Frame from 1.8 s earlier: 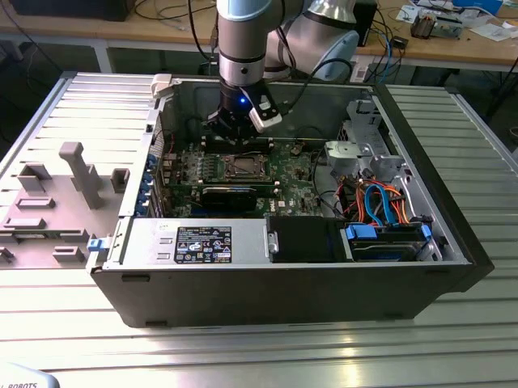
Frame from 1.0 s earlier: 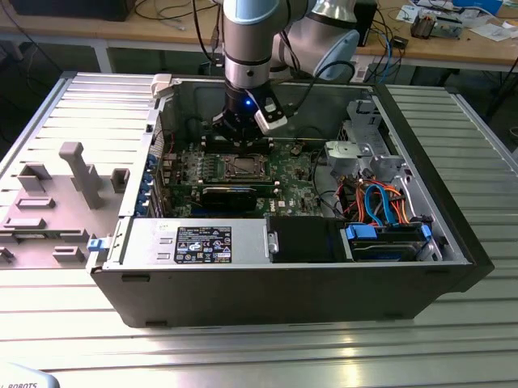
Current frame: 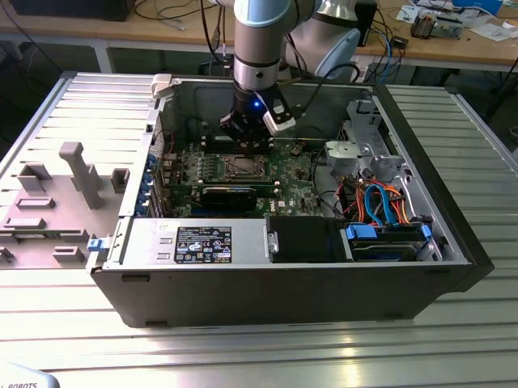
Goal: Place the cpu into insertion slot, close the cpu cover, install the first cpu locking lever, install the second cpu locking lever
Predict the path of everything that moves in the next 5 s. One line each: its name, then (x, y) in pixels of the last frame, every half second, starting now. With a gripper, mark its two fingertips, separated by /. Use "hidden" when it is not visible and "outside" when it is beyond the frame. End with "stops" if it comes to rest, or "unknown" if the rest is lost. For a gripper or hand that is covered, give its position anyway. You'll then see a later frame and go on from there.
gripper: (249, 155)/(249, 155) (250, 154)/(250, 154) (250, 153)/(250, 153) (250, 151)/(250, 151) (251, 155)/(250, 155) (251, 160)/(251, 160) (251, 168)/(251, 168) (252, 165)/(251, 165) (252, 162)/(252, 162) (252, 158)/(252, 158) (252, 155)/(252, 155)

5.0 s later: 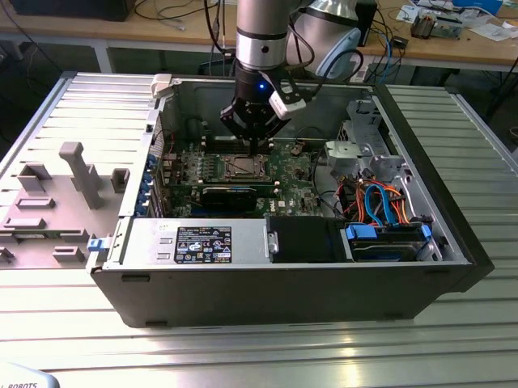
gripper: (252, 155)/(252, 155) (252, 155)/(252, 155) (253, 155)/(252, 155) (253, 159)/(252, 159) (253, 167)/(253, 167) (249, 171)/(249, 171) (240, 171)/(240, 171) (235, 175)/(234, 175) (231, 178)/(230, 178) (230, 176)/(230, 176) (231, 170)/(230, 170)

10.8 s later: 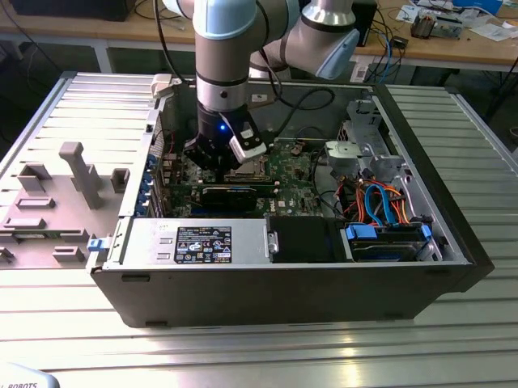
gripper: (220, 182)/(220, 182) (220, 181)/(220, 181) (221, 180)/(220, 180) (221, 177)/(220, 177) (222, 172)/(222, 172) (231, 171)/(231, 171) (238, 169)/(237, 169) (244, 167)/(244, 167) (246, 164)/(245, 164) (246, 155)/(246, 155) (246, 153)/(246, 153)

